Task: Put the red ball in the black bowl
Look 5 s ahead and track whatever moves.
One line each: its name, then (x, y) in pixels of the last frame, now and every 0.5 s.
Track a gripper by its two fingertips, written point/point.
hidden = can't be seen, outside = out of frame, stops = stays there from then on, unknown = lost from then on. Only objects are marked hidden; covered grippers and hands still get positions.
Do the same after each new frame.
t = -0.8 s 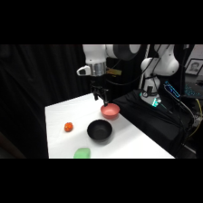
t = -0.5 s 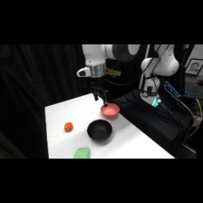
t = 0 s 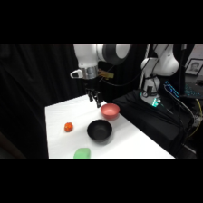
red-orange ball: (69, 127) (69, 127) (69, 127) (69, 127) (69, 127) (69, 127) (69, 127) (68, 127) (68, 126) (67, 123) (66, 116)
gripper: (91, 100)/(98, 107) (80, 101)/(85, 108) (70, 104)/(72, 112) (66, 109)/(65, 118) (65, 114)/(64, 123) (67, 118)/(65, 127) (69, 120)/(67, 129) (70, 123)/(68, 130) (69, 126)/(69, 127) (68, 123)/(68, 124) (66, 116)/(66, 117)

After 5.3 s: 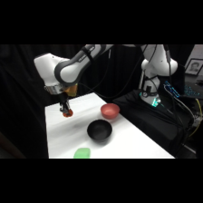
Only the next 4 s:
red-orange ball: (68, 113) (79, 114) (91, 115) (97, 118) (99, 123) (99, 125) (99, 131) stops
gripper: (69, 113)/(68, 114) (78, 112)/(78, 113) (91, 114)/(91, 115) (98, 119)/(99, 120) (100, 123)/(100, 124) (98, 126)/(99, 127) (97, 124)/(100, 129) (96, 119)/(101, 128) (94, 111)/(98, 119)

